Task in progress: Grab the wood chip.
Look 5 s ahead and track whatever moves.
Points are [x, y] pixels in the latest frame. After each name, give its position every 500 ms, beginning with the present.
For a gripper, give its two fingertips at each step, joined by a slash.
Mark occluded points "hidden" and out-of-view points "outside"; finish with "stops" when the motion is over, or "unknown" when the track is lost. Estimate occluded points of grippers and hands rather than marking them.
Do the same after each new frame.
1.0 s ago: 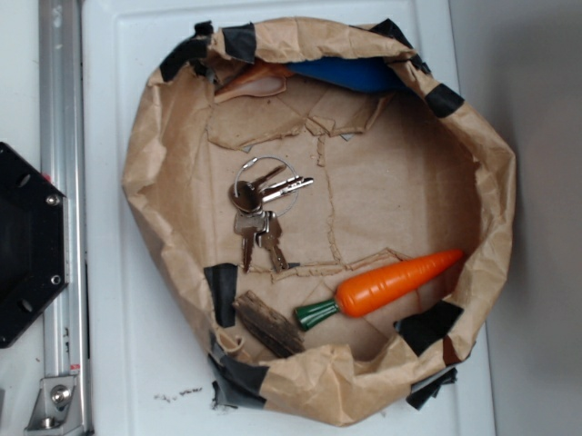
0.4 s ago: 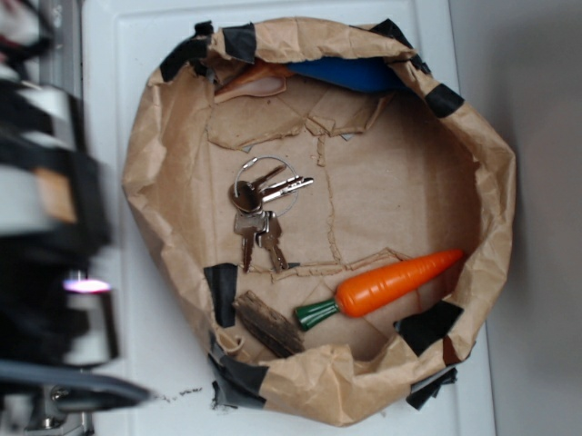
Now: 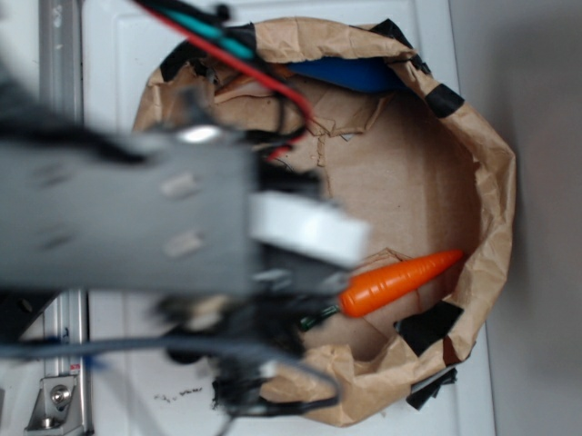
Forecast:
orange toy carrot: [380, 287] [380, 287] [380, 287] [380, 287] [380, 287] [380, 287] [380, 287] [380, 287] [380, 287] [379, 280] [378, 268]
bunch of keys: hidden [263, 211] [263, 211] [263, 211] [263, 211] [263, 211] [263, 211] [261, 214] [255, 233] hidden hidden
black robot gripper: [223, 286]/[236, 200] [302, 271]/[334, 185] [291, 259]/[323, 174] [280, 250]/[311, 169] [270, 276]/[300, 196] [270, 296]/[295, 219] [266, 300]/[291, 223] [262, 303]/[287, 226] [255, 309]/[293, 236] [260, 312]/[292, 239] [274, 323]/[292, 247]

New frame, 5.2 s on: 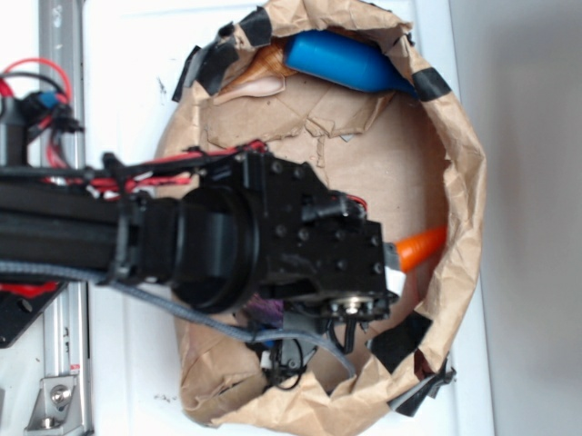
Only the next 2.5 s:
dark wood chip: hidden [283, 282] [273, 280] [268, 277] [274, 261] [296, 222]
orange toy carrot: [377, 263] [345, 207] [326, 171] [325, 166] [324, 159] [323, 149]
black robot gripper: [280, 327]/[293, 250] [274, 282]/[292, 210] [270, 292]/[287, 223] [269, 291]/[281, 242] [277, 276]/[285, 240] [300, 239]/[307, 205]

